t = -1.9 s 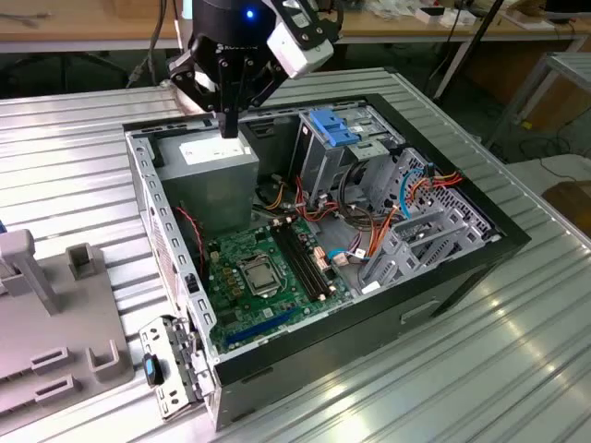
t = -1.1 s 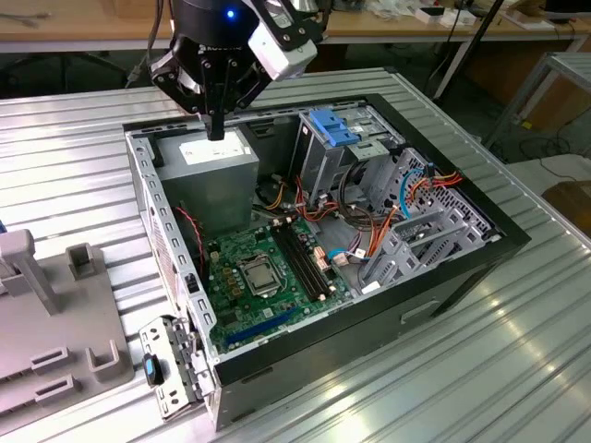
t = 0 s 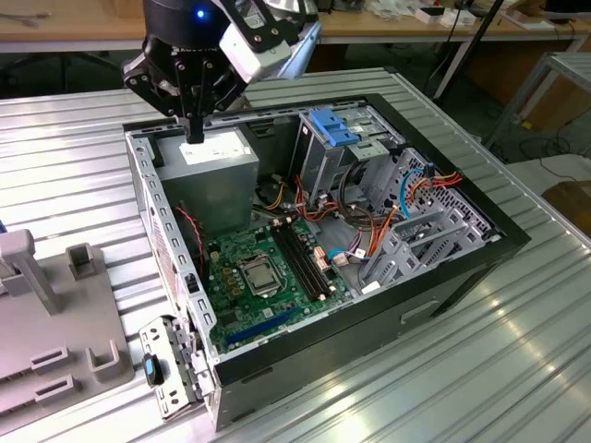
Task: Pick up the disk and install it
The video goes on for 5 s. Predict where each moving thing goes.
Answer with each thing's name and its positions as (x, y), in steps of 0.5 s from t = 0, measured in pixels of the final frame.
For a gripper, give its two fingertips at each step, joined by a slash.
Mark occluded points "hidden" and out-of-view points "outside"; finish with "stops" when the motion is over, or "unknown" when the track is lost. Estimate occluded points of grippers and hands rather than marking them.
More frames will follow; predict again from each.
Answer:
gripper: (197, 140)/(197, 140) (186, 142)/(186, 142) (180, 143)/(179, 143) (172, 144)/(172, 144) (165, 146)/(165, 146) (156, 147)/(156, 147) (148, 148)/(148, 148) (135, 150)/(135, 151) (124, 152)/(123, 153) (94, 153)/(93, 153) (65, 153)/(64, 153)

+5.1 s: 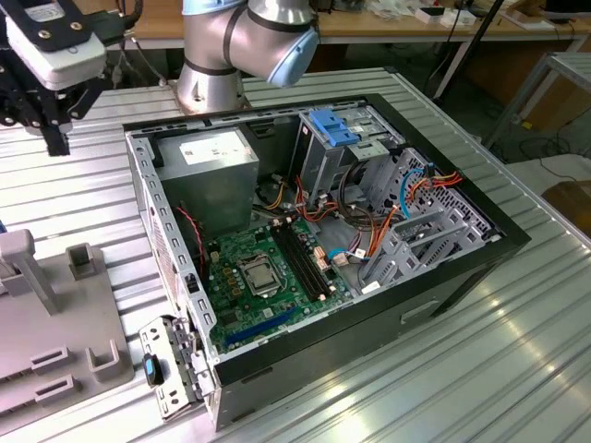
gripper: (60, 153)/(59, 153) (18, 159)/(17, 159) outside outside outside outside outside outside outside stops

